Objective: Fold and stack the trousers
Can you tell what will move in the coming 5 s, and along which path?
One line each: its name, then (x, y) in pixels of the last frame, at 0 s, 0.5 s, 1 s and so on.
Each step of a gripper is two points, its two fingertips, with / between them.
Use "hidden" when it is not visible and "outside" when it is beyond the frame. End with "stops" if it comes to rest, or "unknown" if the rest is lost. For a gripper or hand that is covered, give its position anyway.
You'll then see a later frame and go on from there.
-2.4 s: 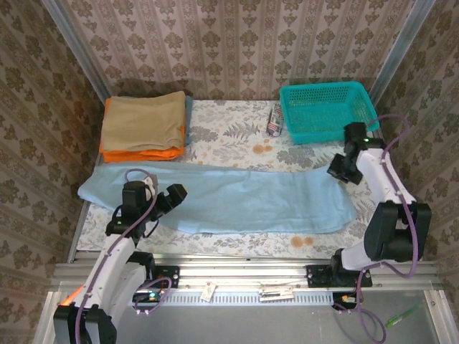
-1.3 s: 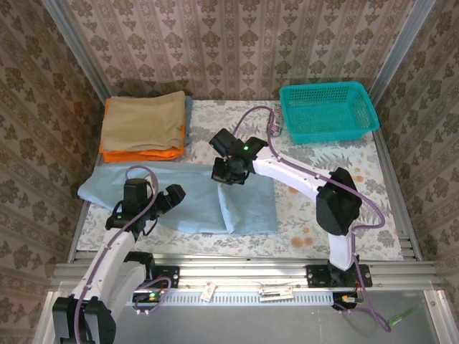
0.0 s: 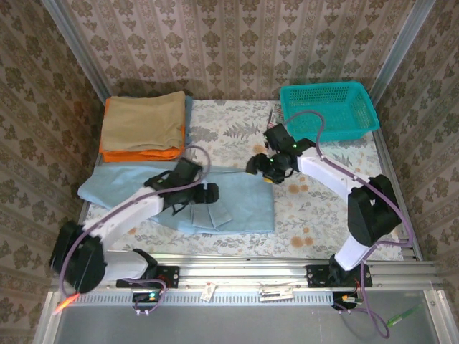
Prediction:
robot's left gripper: (192, 194)/(214, 193) (216, 195)/(236, 209) (189, 199)/(209, 210) (169, 208)/(192, 212) (174, 209)/(196, 209) (193, 210)/(209, 210) (202, 202)/(202, 202) (190, 213)/(206, 213) (199, 218)/(200, 217) (192, 205)/(194, 205) (181, 214)/(189, 215)
robot's right gripper: (249, 172)/(263, 178) (273, 183)/(290, 190) (276, 182)/(293, 189) (274, 182)/(290, 189) (261, 200)/(275, 205) stops

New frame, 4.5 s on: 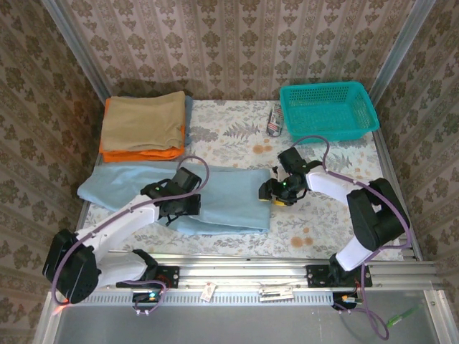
light blue trousers: (184, 196) (183, 196) (182, 196) (182, 196) (190, 195) (260, 186) (266, 181) (250, 184) (236, 187) (229, 188) (222, 189)
robot's left gripper: (192, 205)/(194, 205) (181, 215)/(189, 215) (178, 209)/(193, 209) (180, 200)/(196, 200) (176, 204)/(191, 203) (177, 196)/(193, 193) (172, 197)/(187, 192) (177, 206)/(187, 202) (178, 208)/(193, 202) (181, 207)/(194, 201) (148, 209)/(168, 193)
robot's right gripper: (261, 198)/(274, 202) (261, 198)/(275, 202) (262, 206)/(277, 208) (259, 204)/(272, 206) (273, 199)/(273, 199) (332, 174)/(332, 174) (335, 162)/(335, 162) (294, 161)/(295, 161) (218, 171)/(218, 171) (191, 175)/(191, 175) (187, 184)/(187, 184)

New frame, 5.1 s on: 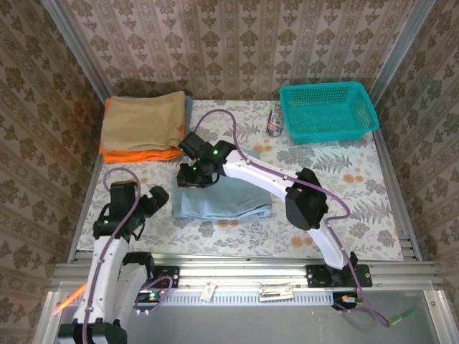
light blue trousers: (222, 189) (220, 190) (221, 188) (219, 188) (218, 188) (218, 188) (229, 192) (233, 194) stops
stack of folded tan, orange and blue clothes: (145, 127) (145, 127) (145, 127) (145, 127) (145, 127) (145, 127) (145, 127) (147, 128) (160, 134) (169, 139) (169, 140)
robot's left gripper: (144, 212)/(163, 195) (150, 202)/(169, 187) (182, 188)/(200, 180) (172, 195)/(188, 185) (156, 180)/(176, 169) (137, 162)/(154, 145) (132, 125)/(145, 111) (142, 124)/(152, 111) (176, 135)/(185, 123) (176, 148)/(187, 132) (179, 158)/(200, 149)
robot's right gripper: (182, 185)/(188, 185) (192, 183)/(204, 185) (259, 199)/(260, 199) (253, 207)/(253, 207) (251, 180)/(255, 181) (223, 197)/(228, 198) (238, 204)/(243, 205) (238, 204)/(243, 205) (243, 209)/(248, 210) (245, 213)/(251, 214) (259, 183)/(276, 187)

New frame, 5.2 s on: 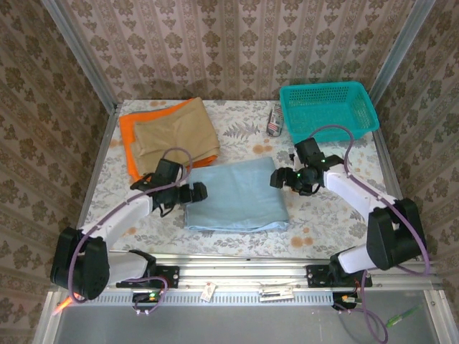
light blue trousers: (236, 196) (238, 195) (237, 194) (234, 190) (220, 157) (179, 128) (171, 133) (169, 138) (169, 138) (168, 135) (164, 128)
robot's left gripper: (180, 199)/(203, 193) (184, 212)/(196, 209) (199, 200)/(200, 200) (195, 190)/(196, 190) (191, 153)/(192, 154) (141, 132)/(142, 132) (134, 159)/(135, 158) (111, 161)/(134, 148) (171, 177)/(173, 176) (165, 180)/(166, 180) (153, 164)/(153, 164)
robot's right gripper: (273, 184)/(291, 189) (278, 203)/(290, 207) (276, 201)/(276, 201) (272, 182)/(273, 182) (257, 142)/(257, 142) (218, 108)/(218, 108) (215, 129)/(216, 129) (217, 118)/(228, 124) (239, 139)/(251, 146) (260, 153)/(271, 159) (287, 142)/(298, 149)

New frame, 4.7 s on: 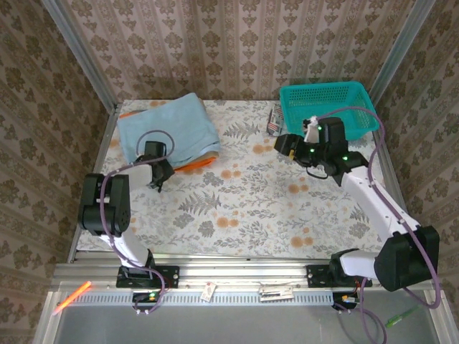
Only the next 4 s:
light blue trousers: (168, 134) (162, 124) (160, 120) stops
stack of folded tan, orange and blue clothes: (169, 138) (165, 129) (164, 125) stops
robot's left gripper: (162, 174)/(163, 174) (150, 157)/(150, 157) (149, 153)/(149, 153) (129, 169)/(143, 157) (131, 178)/(159, 175) (140, 171)/(165, 171) (133, 162)/(159, 160) stops
robot's right gripper: (274, 144)/(285, 151) (296, 140)/(307, 148) (300, 148)/(312, 157) (300, 144)/(320, 153) (288, 155)/(316, 150) (302, 165)/(328, 162) (307, 163)/(332, 163) stops

